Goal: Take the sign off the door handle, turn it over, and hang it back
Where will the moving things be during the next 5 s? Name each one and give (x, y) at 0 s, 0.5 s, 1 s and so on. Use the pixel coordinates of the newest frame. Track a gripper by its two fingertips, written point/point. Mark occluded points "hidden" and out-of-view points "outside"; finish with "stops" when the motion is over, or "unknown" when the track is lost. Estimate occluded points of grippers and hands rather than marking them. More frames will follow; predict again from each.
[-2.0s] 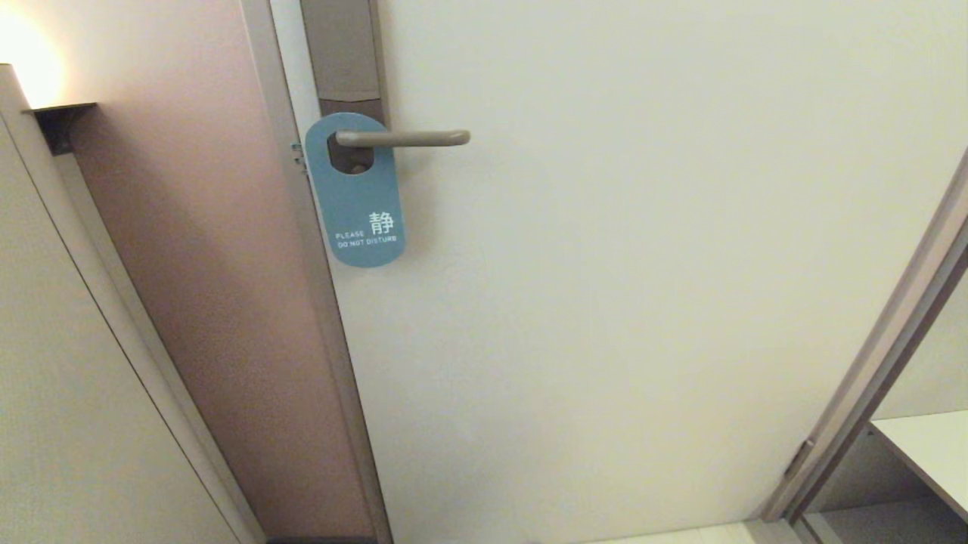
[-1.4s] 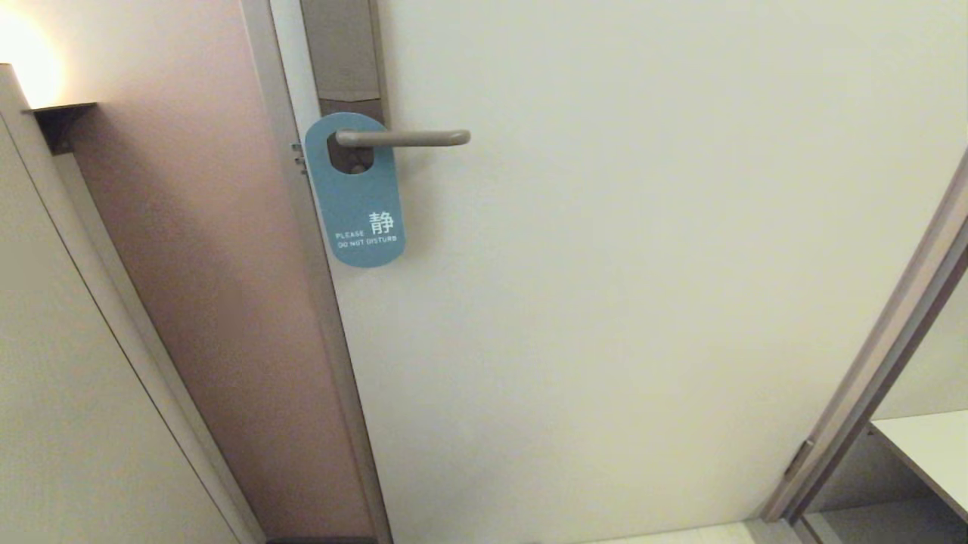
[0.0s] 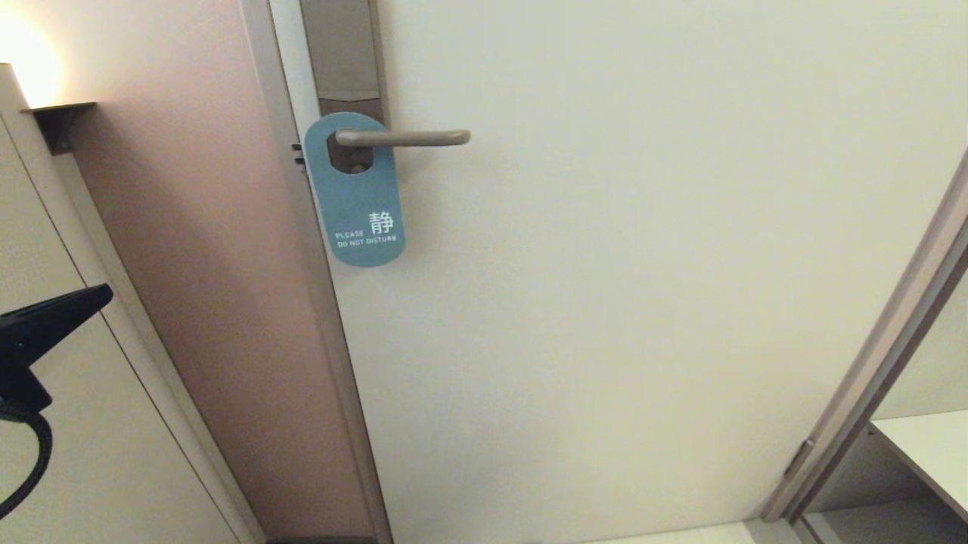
robot's left gripper: (109, 300)/(111, 300) (154, 270)/(156, 270) (210, 240)/(212, 240) (244, 214)/(246, 214) (268, 215)/(270, 215) (293, 234)/(294, 234) (307, 238)/(307, 239) (309, 240)/(310, 240) (307, 240)/(317, 243) (302, 220)/(324, 231) (312, 219)/(331, 231)

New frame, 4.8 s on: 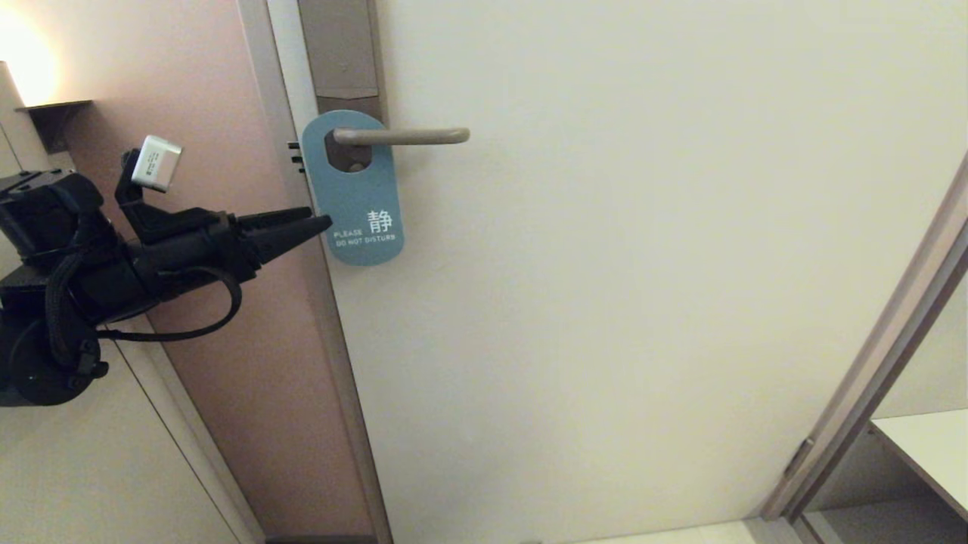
blue do-not-disturb sign: (355, 189) (355, 189) (355, 189) (355, 189) (355, 189) (353, 189) (352, 190) (355, 194) (360, 190) (366, 184) (372, 178)
robot's left gripper: (308, 218)/(329, 228) (315, 221)/(335, 233) (333, 221)/(354, 235) (341, 214)/(361, 228) (362, 207)/(381, 223) (366, 207)/(386, 223) (368, 208)/(386, 223) (376, 215)/(378, 216) (375, 212)/(375, 213) (378, 203)/(379, 203) (396, 195)/(397, 195)

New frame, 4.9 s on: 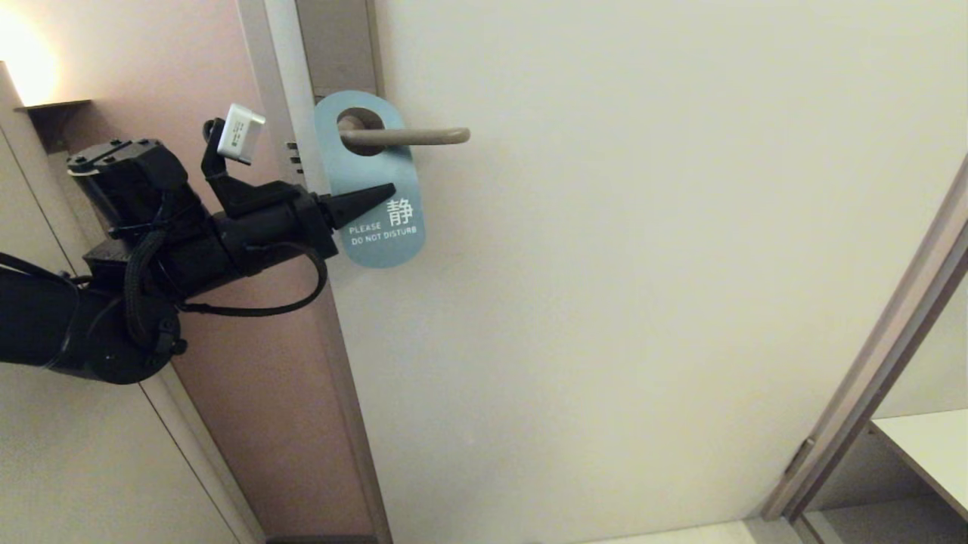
blue do-not-disturb sign: (371, 178) (384, 176) (397, 173) (410, 171) (417, 174) (425, 184) (430, 163) (441, 170) (454, 177) (466, 184) (487, 200)
robot's left gripper: (393, 195)/(394, 196) (410, 202)/(412, 202) (415, 194)/(416, 194) (426, 189)/(428, 189) (430, 191)/(432, 191) (434, 201)/(436, 202) (444, 185)/(445, 185) (463, 190)/(465, 190) (463, 198)/(465, 198) (479, 208)/(480, 209) (506, 226)/(508, 226)

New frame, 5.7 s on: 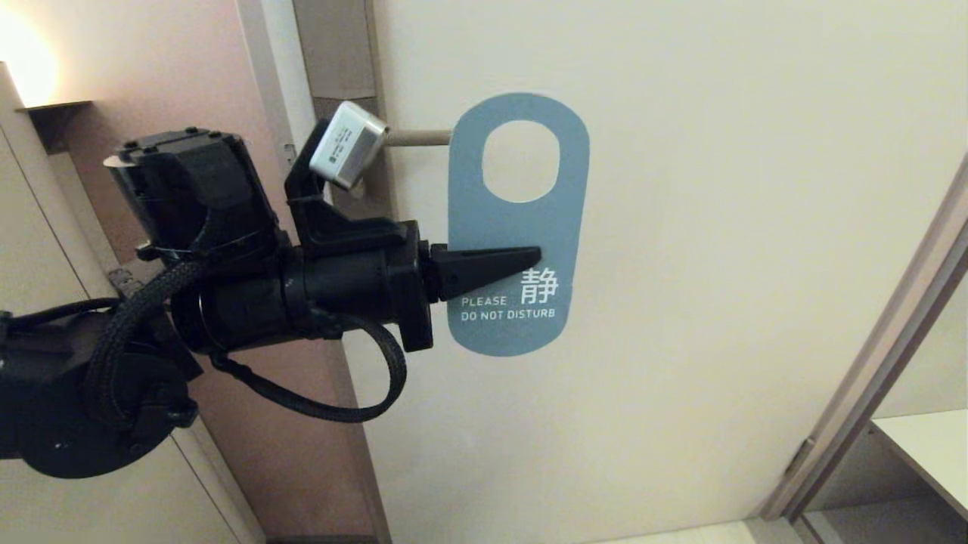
blue do-not-disturb sign: (517, 224) (521, 208) (517, 199) (520, 196) (558, 199) (610, 201) (650, 201) (677, 204) (685, 200) (701, 199) (734, 198)
robot's left gripper: (533, 262)/(534, 263) (542, 254)/(543, 255) (542, 249)/(544, 251) (540, 248)/(541, 250) (572, 247)/(573, 248) (646, 242)/(648, 243) (666, 246)/(668, 247) (693, 242)/(695, 243) (694, 242)/(696, 243) (710, 239)/(712, 240) (746, 232)/(748, 233)
robot's right gripper: outside outside outside outside outside outside (875, 349)/(875, 348) (820, 354)/(825, 329) (788, 363)/(802, 324) (737, 331)/(757, 289) (726, 322)/(747, 282)

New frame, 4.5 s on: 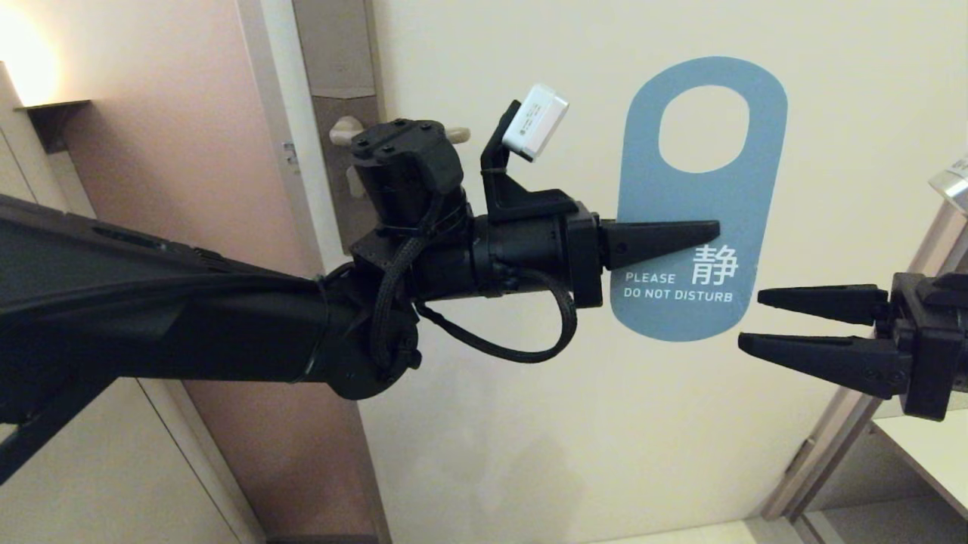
blue do-not-disturb sign: (699, 199) (732, 199) (756, 189) (757, 193) (758, 197) (759, 201) (755, 202) (751, 203) (751, 205) (757, 210) (770, 222)
robot's left gripper: (708, 239)/(710, 239) (743, 236)/(745, 237) (770, 230)/(773, 230) (780, 238)/(782, 239) (778, 236)/(780, 237) (774, 239)/(776, 239) (767, 238)/(770, 239) (767, 241)/(769, 241) (757, 238)/(786, 248) (734, 239)/(793, 262) (656, 249)/(706, 272)
robot's right gripper: (740, 332)/(760, 290) (726, 322)/(747, 282) (730, 319)/(749, 275) (728, 307)/(742, 268) (723, 324)/(734, 279) (718, 327)/(730, 283) (716, 309)/(721, 293) (719, 302)/(720, 301) (720, 304)/(721, 303) (723, 304)/(723, 303) (735, 322)/(736, 320)

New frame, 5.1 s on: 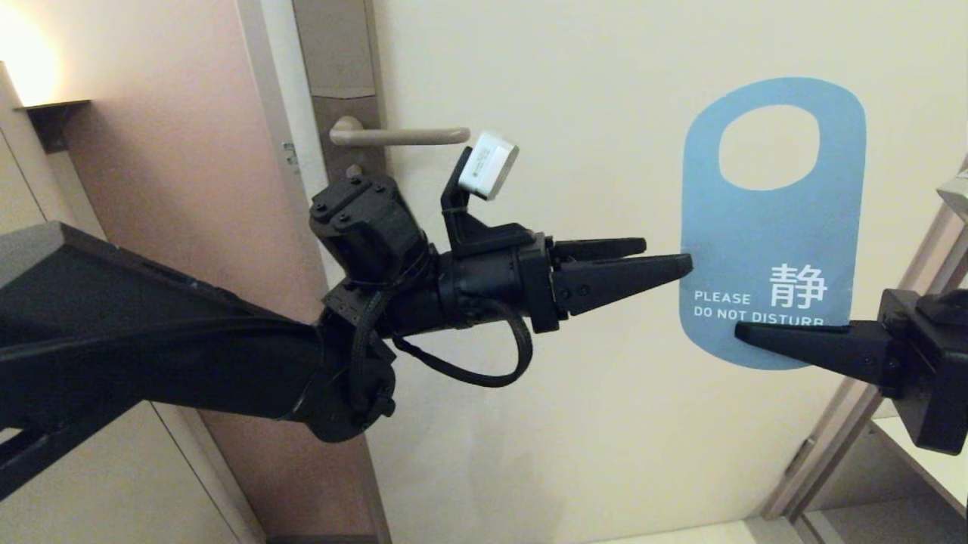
blue do-not-disturb sign: (771, 224) (776, 226) (770, 236) (759, 245) (758, 227) (746, 221) (735, 222) (733, 219) (731, 214) (726, 214) (723, 219)
robot's left gripper: (642, 250)/(690, 273) (542, 276)/(574, 315) (460, 303)/(496, 354) (401, 307)/(421, 337) (335, 319)/(337, 320) (230, 378)/(232, 378) (182, 456)/(183, 456) (130, 520)/(132, 520) outside outside outside
robot's right gripper: (737, 322)/(737, 321) (741, 322)/(741, 321) (738, 328)/(738, 327) (733, 335)/(733, 334) (725, 316)/(726, 315) (716, 307)/(716, 306) (704, 306)/(705, 305) (703, 302)/(704, 301) (700, 293)/(701, 292) (694, 296)/(695, 295) (694, 299)/(695, 299)

